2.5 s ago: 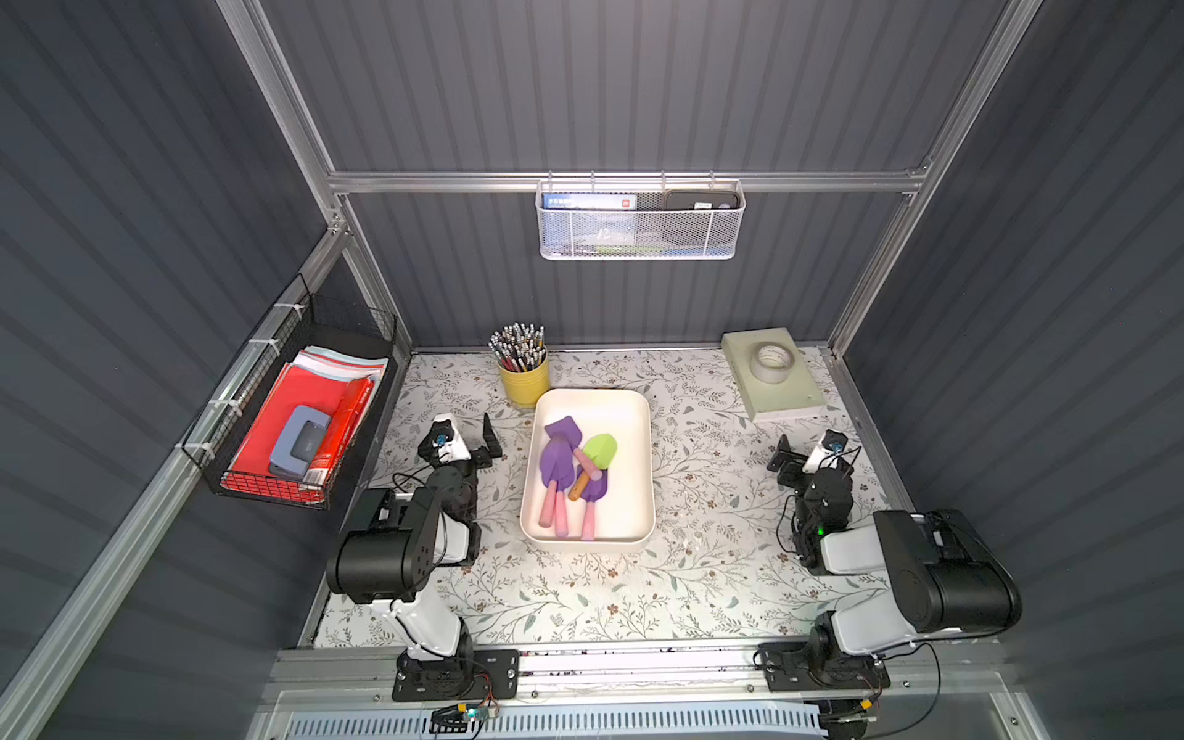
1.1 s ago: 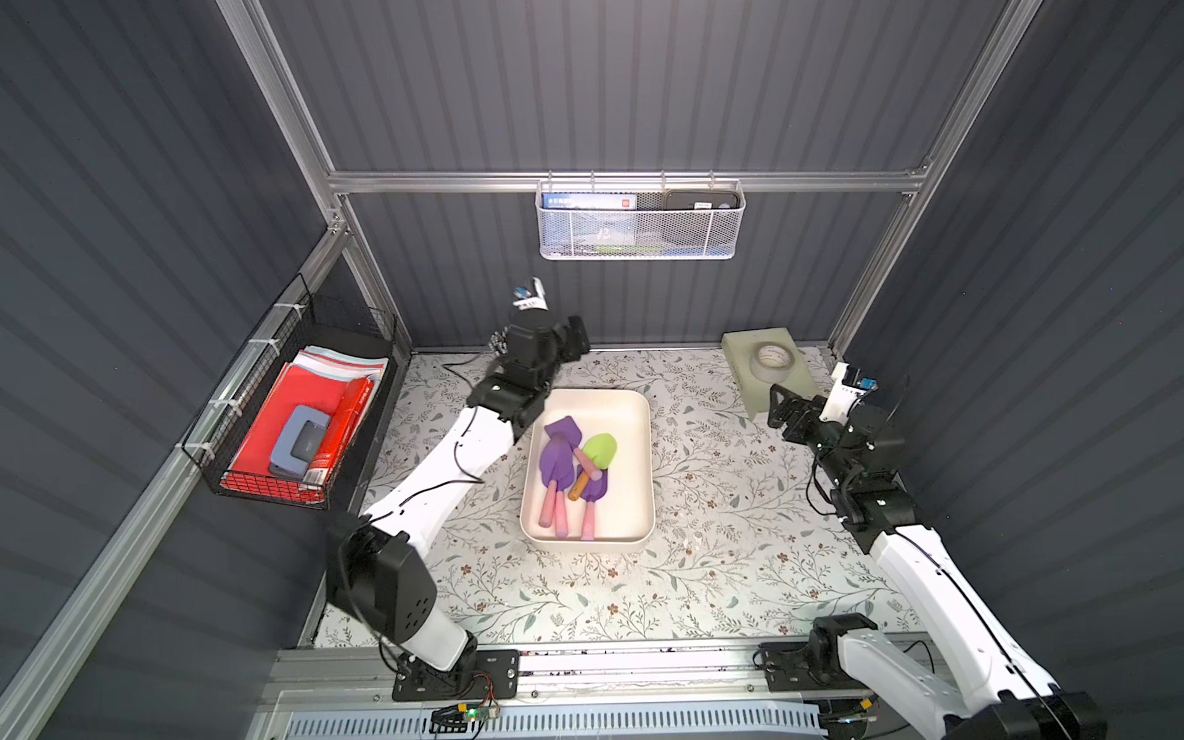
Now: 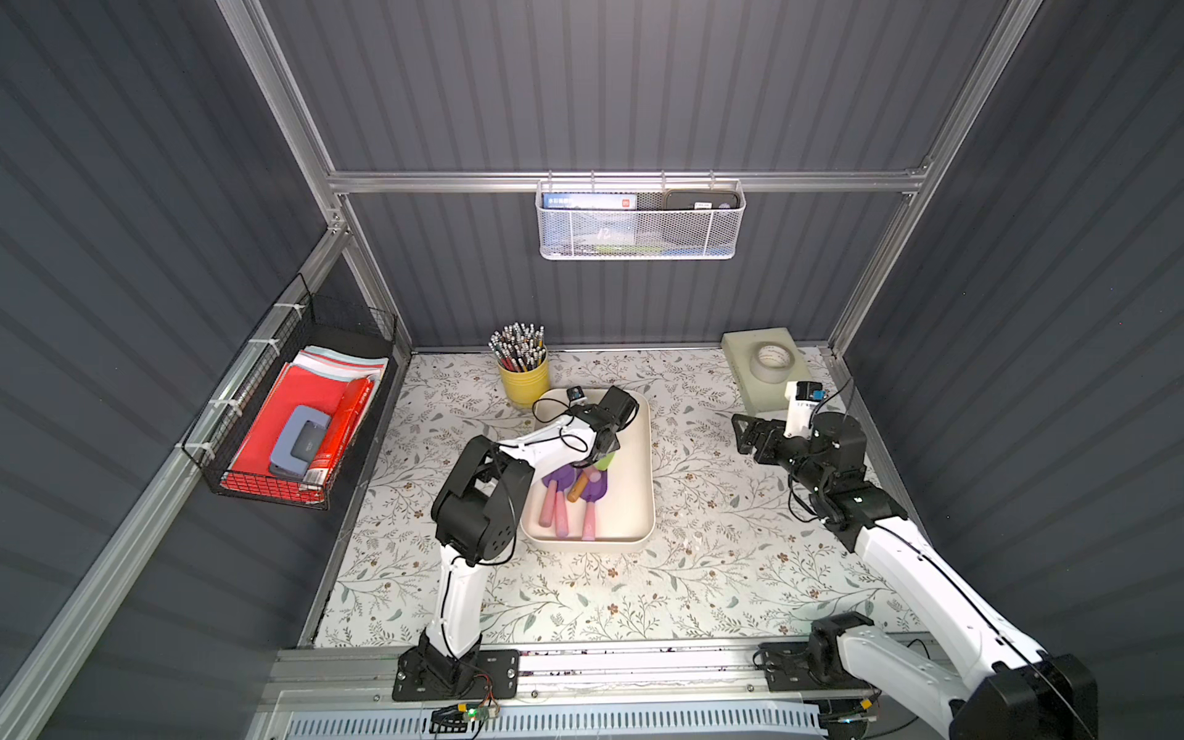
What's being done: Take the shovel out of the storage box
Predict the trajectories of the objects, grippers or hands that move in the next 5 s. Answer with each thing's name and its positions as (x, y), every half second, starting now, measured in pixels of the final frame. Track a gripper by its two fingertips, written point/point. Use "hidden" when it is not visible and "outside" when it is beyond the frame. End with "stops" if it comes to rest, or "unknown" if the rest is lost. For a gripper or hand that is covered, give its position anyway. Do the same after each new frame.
robot's left gripper: (573, 447)/(599, 438) (551, 451)/(575, 441) (552, 448)/(561, 445) (558, 442)/(558, 442) (550, 430)/(580, 418) (540, 410)/(571, 393) (544, 418)/(577, 402) (549, 433)/(582, 415) (545, 431)/(578, 413) (542, 441)/(576, 422) (544, 446)/(577, 426)
robot's right gripper: (733, 418)/(770, 423) (722, 426)/(759, 430) (714, 433)/(749, 436) (703, 440)/(738, 441) (689, 448)/(724, 447) (677, 459)/(712, 455) (664, 465)/(699, 459) (660, 465)/(695, 458) (656, 475)/(690, 467) (648, 478)/(682, 468) (648, 486)/(682, 474)

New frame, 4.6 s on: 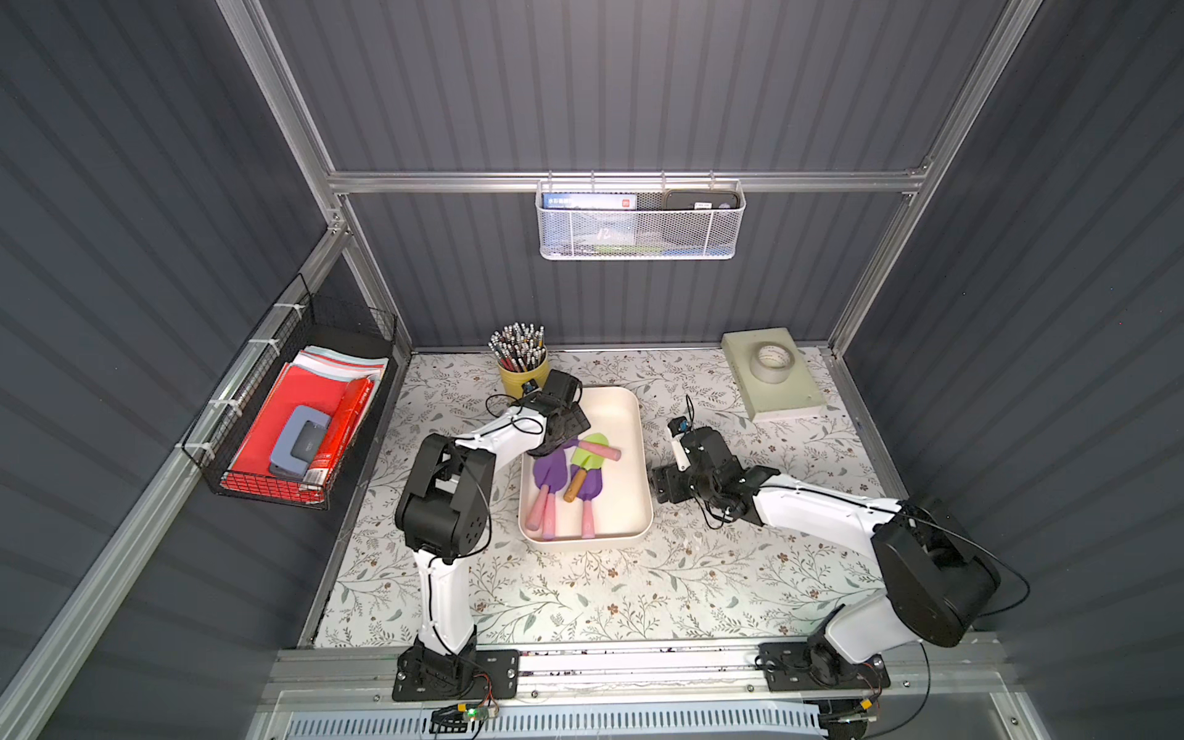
robot's left gripper: (543, 443)/(577, 423) (543, 445)/(577, 425) (544, 435)/(572, 417) (549, 431)/(567, 420) (560, 427)/(562, 426) stops
robot's right gripper: (648, 479)/(682, 468) (648, 486)/(681, 474) (644, 492)/(677, 478) (641, 493)/(674, 478) (638, 492)/(670, 477) (633, 486)/(667, 471) (619, 445)/(655, 431) (601, 431)/(623, 423) (594, 455)/(615, 447) (583, 464)/(601, 457) (593, 468)/(603, 464)

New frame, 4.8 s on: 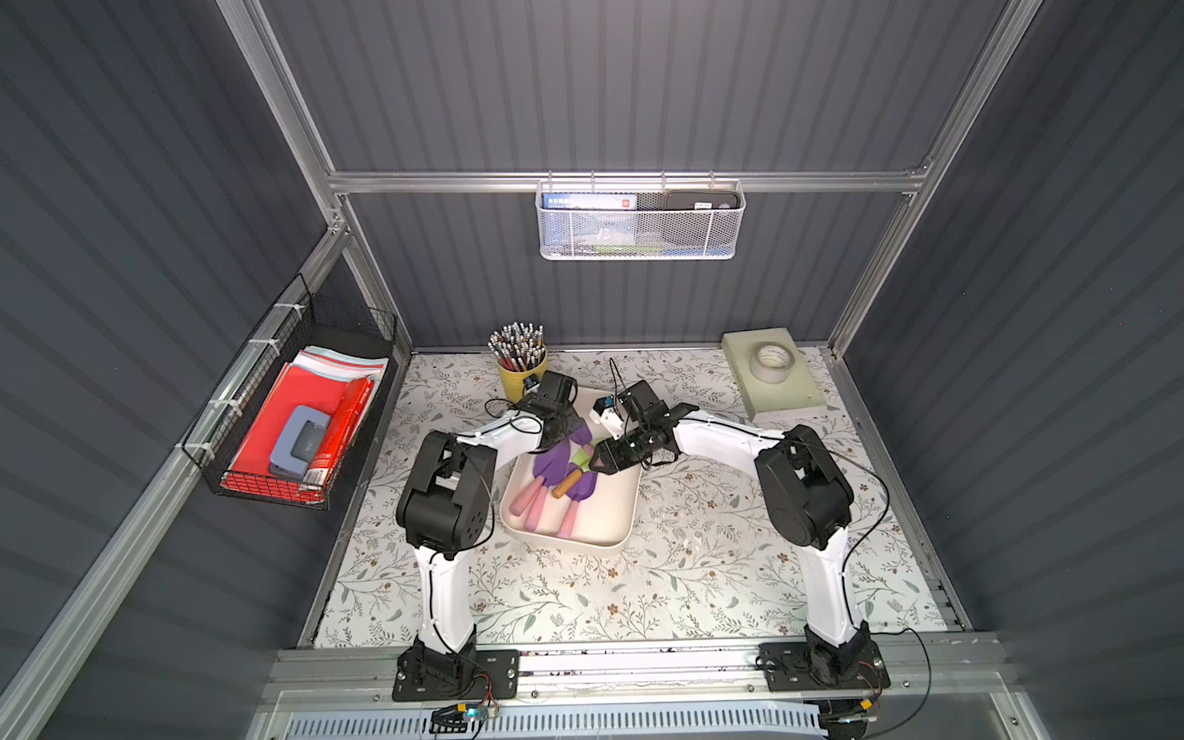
square purple shovel with pink handle: (590, 444) (590, 442) (586, 433) (626, 441) (666, 450) (697, 457) stops
pointed purple shovel with pink handle: (546, 487) (546, 487) (546, 487) (546, 487) (546, 487) (546, 487) (546, 487) (546, 487) (545, 482) (555, 475) (571, 462)
pointed purple shovel with pink handle: (538, 475) (540, 477) (540, 474) (540, 474) (540, 475) (540, 475) (540, 475) (540, 475) (541, 474) (548, 473) (566, 459)
robot's left gripper: (563, 424)/(563, 424) (561, 424)/(565, 422) (545, 408)/(581, 388) (519, 351)/(555, 325) (535, 392)/(568, 374) (554, 425)/(588, 415) (547, 447)/(573, 441) (546, 451)/(568, 446) (550, 445)/(556, 444) (548, 437)/(550, 437) (568, 414)/(570, 414)
robot's right gripper: (588, 469)/(602, 463) (597, 466)/(606, 463) (598, 455)/(607, 451) (669, 456)/(681, 454) (701, 487)/(712, 487) (689, 486)/(711, 487) (697, 463)/(722, 465) (698, 467)/(723, 469) (690, 476)/(714, 476) (684, 484)/(708, 484) (669, 462)/(694, 461)

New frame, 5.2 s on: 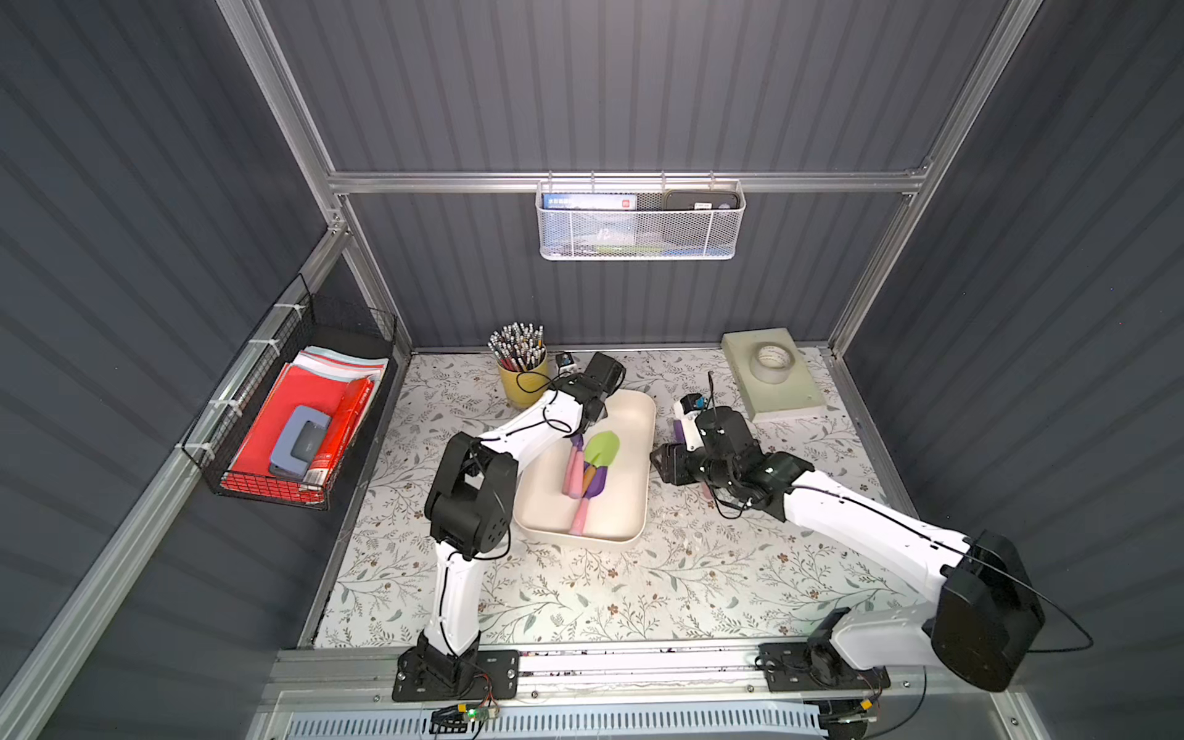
pointed purple shovel with pink handle: (577, 457) (586, 444) (590, 437) (589, 439) (587, 441) (588, 444) (592, 448) (681, 385) hidden hidden (751, 470)
robot's left gripper: (573, 410)/(575, 409) (583, 394)/(584, 393) (586, 385)/(588, 384) (586, 390)/(588, 389) (584, 396)/(586, 396) (580, 403)/(588, 400) (569, 394)/(603, 379) (529, 330)/(566, 306) (535, 361)/(570, 341) (545, 378)/(578, 361) (564, 418)/(593, 413)
robot's right gripper: (650, 457)/(674, 454) (604, 466)/(623, 461) (583, 466)/(600, 463) (577, 465)/(592, 462) (584, 470)/(595, 470) (586, 471)/(595, 471) (590, 470)/(598, 469) (674, 429)/(684, 429) (746, 494)/(758, 497) (743, 493)/(755, 495) (737, 479)/(769, 487)

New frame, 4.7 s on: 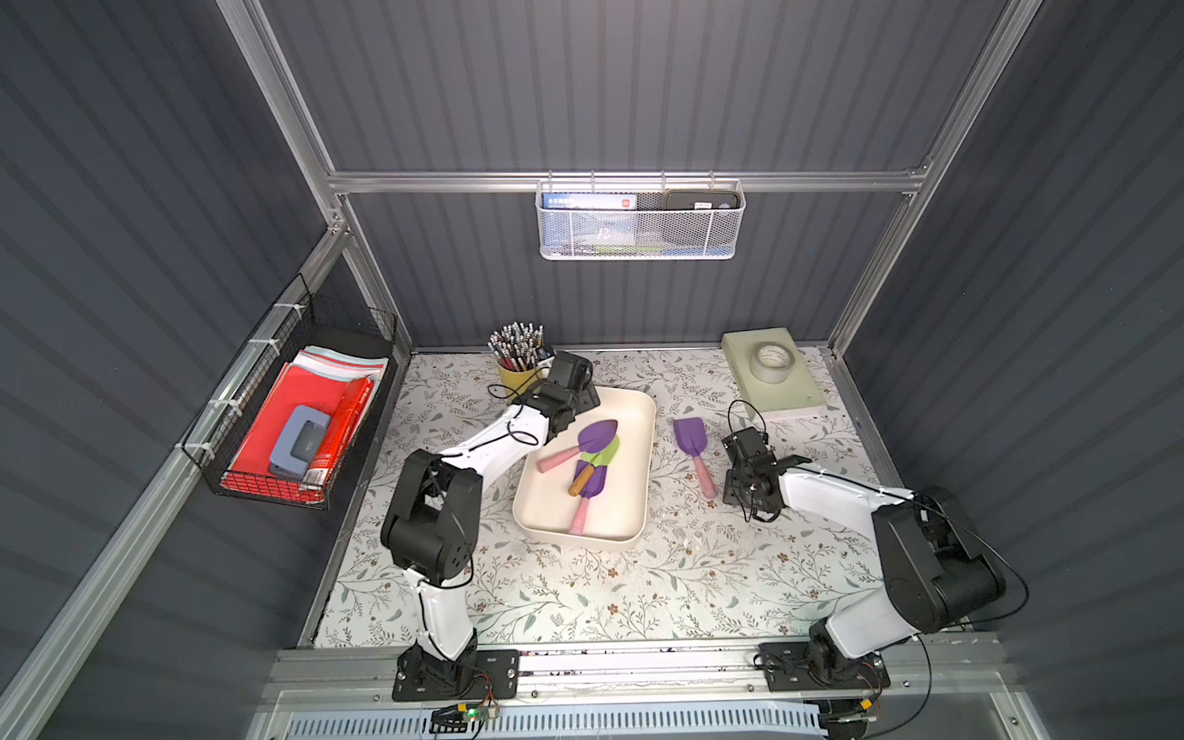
pointed purple shovel with pink handle: (579, 444) (579, 444) (579, 444) (579, 444) (575, 446) (577, 442) (586, 409) (616, 378) (636, 377) (652, 377) (656, 376)
robot's left gripper: (557, 401)/(589, 389) (555, 416)/(582, 413) (558, 435)/(587, 438) (564, 449)/(593, 454) (561, 445)/(581, 448) (573, 445)/(580, 446) (582, 413)/(589, 414) (613, 376)/(621, 375) (637, 381)/(644, 380) (654, 382)/(661, 381) (657, 382)/(663, 381)
robot's right gripper: (733, 491)/(762, 496) (739, 471)/(772, 479) (739, 477)/(771, 484) (738, 478)/(771, 485) (736, 480)/(768, 488) (732, 481)/(764, 489) (712, 462)/(739, 469) (662, 454)/(680, 454) (641, 436)/(661, 434) (634, 427)/(655, 425) (642, 418)/(657, 418)

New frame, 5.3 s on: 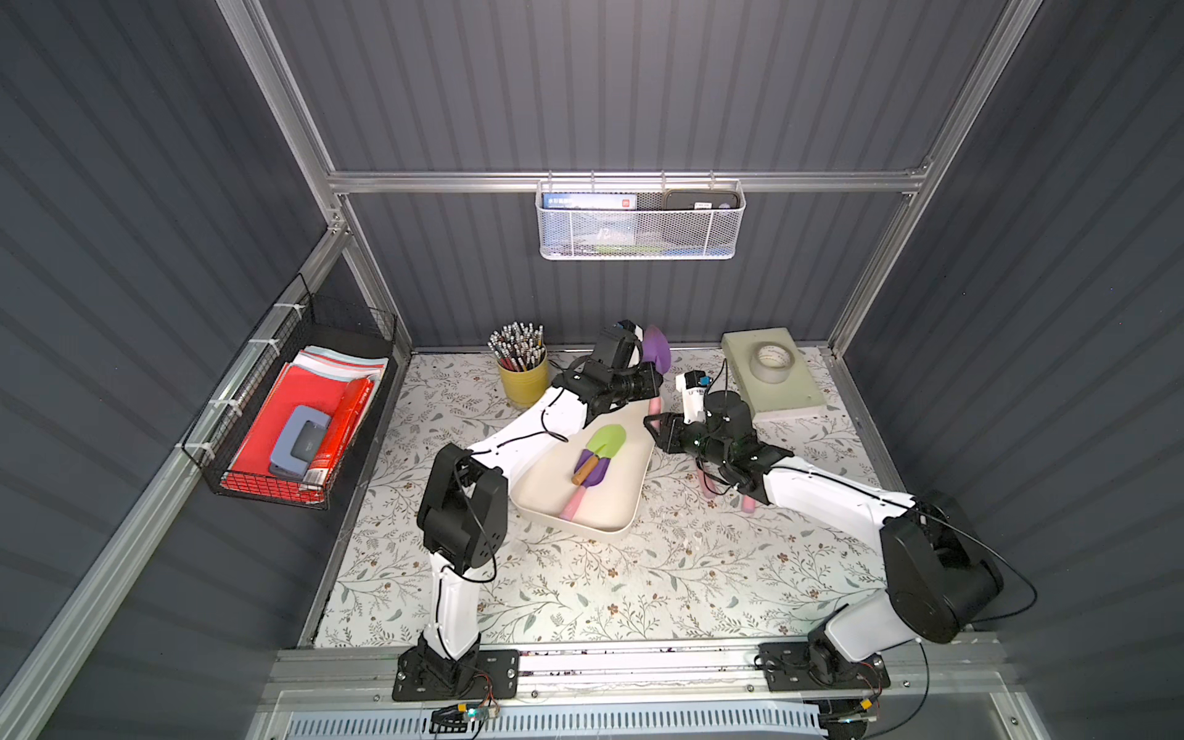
pointed purple shovel with pink handle: (655, 374) (659, 385) (740, 379) (787, 464) (797, 480) stops
robot's left gripper: (656, 381)/(663, 380) (639, 383)/(675, 378) (616, 359)/(658, 351) (610, 371)/(652, 363) (607, 389)/(648, 383) (581, 423)/(622, 420) (577, 434)/(617, 435) (591, 427)/(630, 434) (591, 435)/(629, 444) stops
robot's right gripper: (644, 420)/(656, 420) (665, 414)/(675, 415) (742, 425)/(753, 429) (779, 504)/(788, 513) (781, 509)/(790, 519) (778, 499)/(799, 522) (795, 480)/(818, 504) stops

